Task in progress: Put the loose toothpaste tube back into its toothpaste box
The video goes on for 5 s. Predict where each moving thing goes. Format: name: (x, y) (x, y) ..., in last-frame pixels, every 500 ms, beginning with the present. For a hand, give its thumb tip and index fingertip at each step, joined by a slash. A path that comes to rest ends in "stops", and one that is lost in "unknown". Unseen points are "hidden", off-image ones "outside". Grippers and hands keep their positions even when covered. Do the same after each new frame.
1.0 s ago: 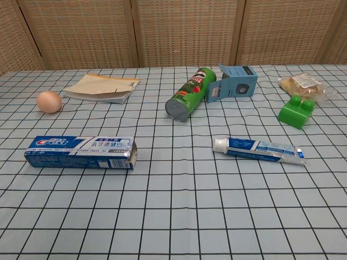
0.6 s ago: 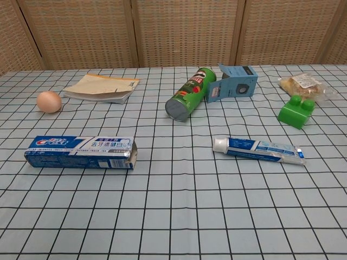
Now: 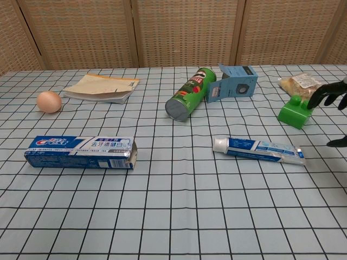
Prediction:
toothpaste tube: (259, 150) (259, 150) (259, 150) (259, 149) (262, 141) (286, 116) (293, 115) (301, 112) (301, 100) (292, 35) (241, 13)
blue Crest toothpaste box: (81, 152) (81, 152) (81, 152) (81, 152) (81, 152) (81, 152) (81, 152) (81, 150) (84, 134) (107, 89) (126, 79)
left robot hand: outside outside outside outside outside (0, 127)/(10, 76) (50, 155)/(78, 112) (72, 164)/(90, 134) (81, 147)/(86, 120) (103, 109)/(101, 73) (122, 100)/(118, 63)
right robot hand: (326, 145)/(308, 108) (280, 153)/(271, 131) (270, 160)/(264, 141) (268, 159)/(265, 142) (269, 152)/(268, 134) (293, 122)/(287, 106) (304, 121)/(299, 104) (313, 118)/(307, 101) (314, 105)/(309, 87) (310, 37)/(305, 16) (263, 11)/(256, 5)

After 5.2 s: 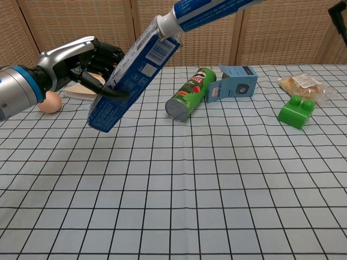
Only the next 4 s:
toothpaste tube: (220, 4) (213, 11) (208, 22) hidden hidden hidden hidden hidden hidden
blue Crest toothpaste box: (134, 75) (130, 75) (146, 81) (166, 81) (163, 72) (121, 92) (89, 129) (94, 150) (97, 154)
left robot hand: (129, 96)/(125, 58) (125, 97)/(121, 57) (139, 104)/(136, 62) (161, 97)/(155, 63) (158, 86)/(149, 55) (120, 104)/(116, 75) (92, 138)/(92, 113) (90, 153)/(102, 121) (50, 133)/(62, 72)
right robot hand: (244, 0)/(237, 0) (238, 2)/(230, 0) (220, 21)/(209, 2) outside outside outside (346, 95)/(327, 57) (346, 97)/(333, 57) outside

